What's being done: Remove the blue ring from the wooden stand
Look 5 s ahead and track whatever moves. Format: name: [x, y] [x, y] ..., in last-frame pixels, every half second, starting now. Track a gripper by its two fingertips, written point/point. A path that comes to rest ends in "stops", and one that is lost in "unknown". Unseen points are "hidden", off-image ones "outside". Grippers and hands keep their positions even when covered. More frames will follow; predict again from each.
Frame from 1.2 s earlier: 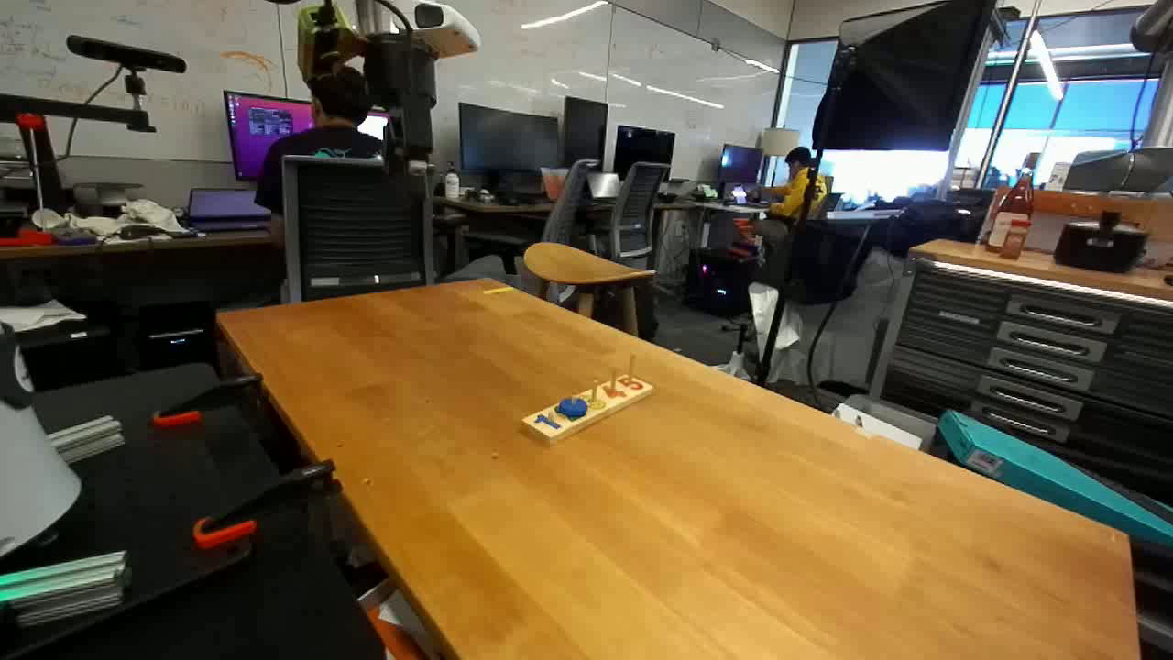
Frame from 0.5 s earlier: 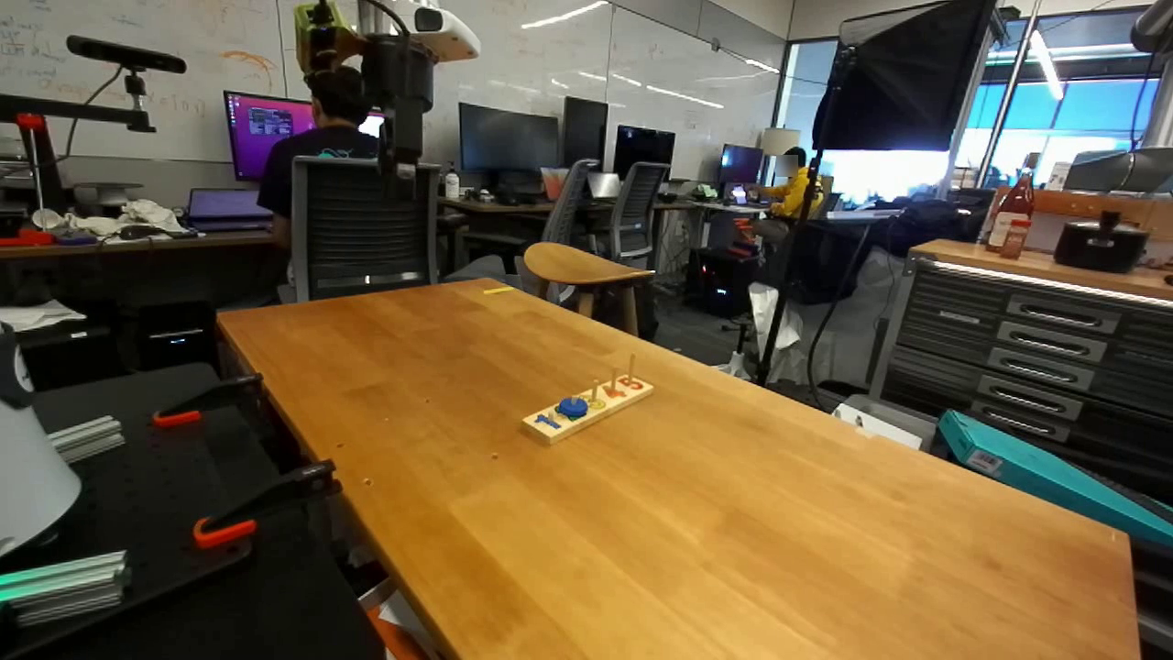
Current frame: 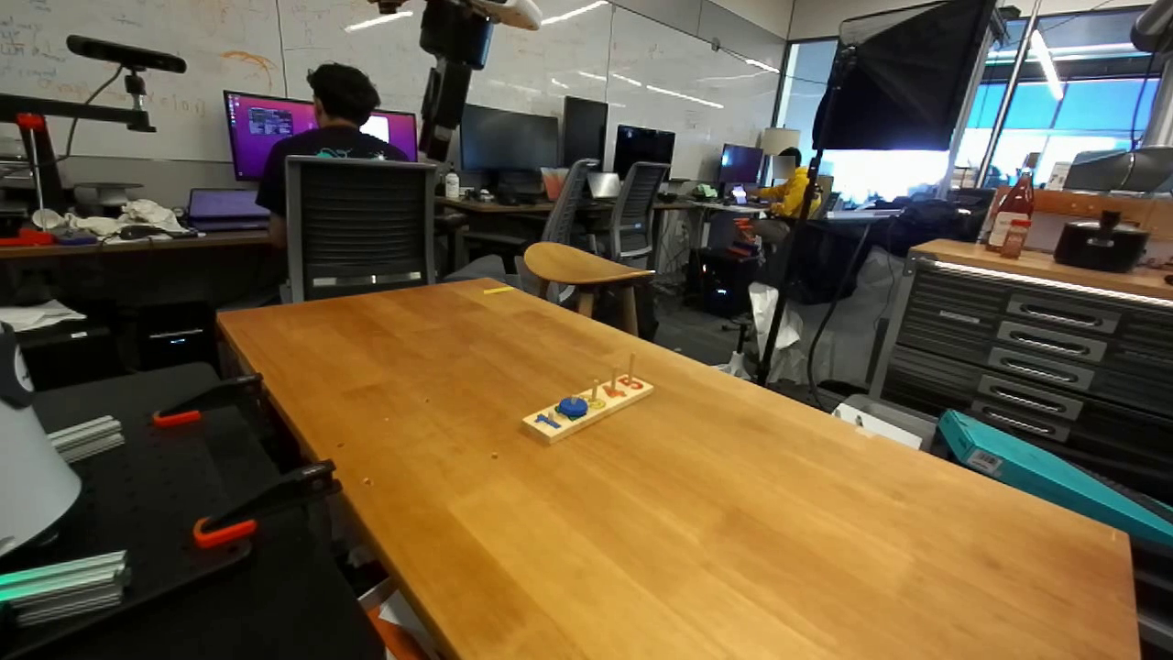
blue ring: [572, 407] [572, 407] [572, 407] [572, 407] [572, 407] [572, 407] [572, 407] [573, 405] [574, 403] [574, 389] [569, 352]
gripper: [436, 162]/[427, 156] [509, 172]/[487, 163] [582, 240]/[547, 233] [584, 269]/[550, 258] [605, 316]/[571, 300] [585, 382]/[553, 358] [577, 409]/[546, 382] [576, 415]/[546, 387] [583, 418]/[555, 393] [586, 408]/[572, 395] [583, 401]/[569, 389]

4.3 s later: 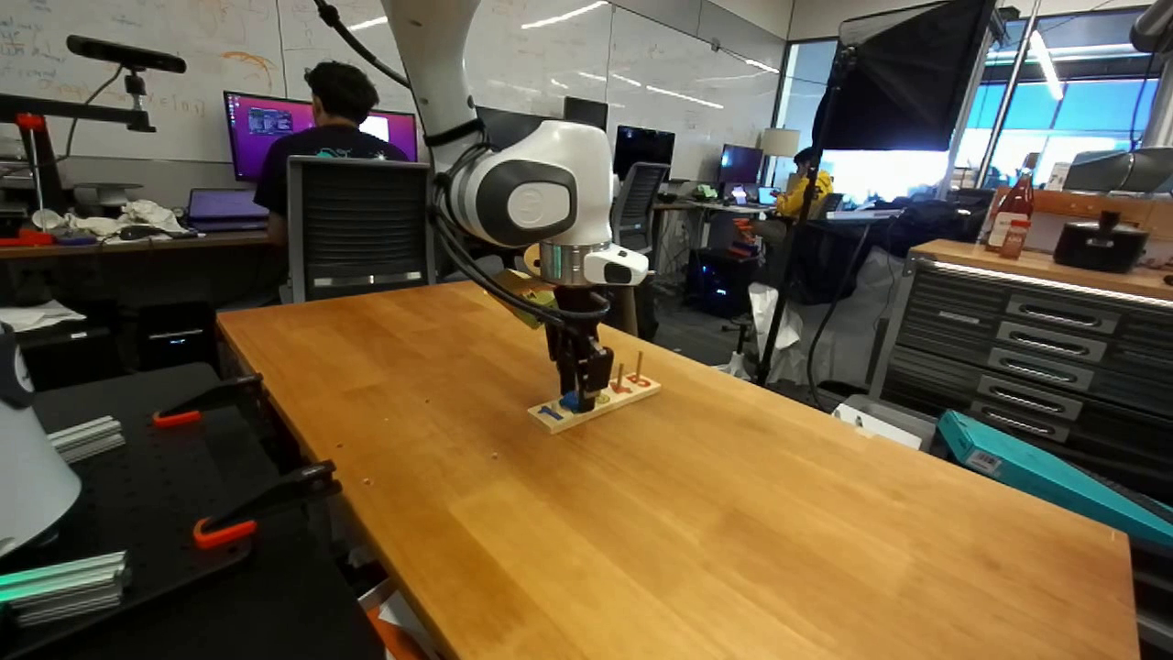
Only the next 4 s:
blue ring: [575, 401] [571, 364] [566, 327] [576, 306] [614, 325] [635, 397] [621, 450] stops
gripper: [586, 410]/[568, 395] [586, 407]/[572, 395] [574, 357]/[561, 346] [578, 307]/[566, 299] [627, 332]/[615, 323] [644, 414]/[632, 401] [628, 464]/[616, 449] [622, 443]/[598, 415] [588, 318]/[557, 304]

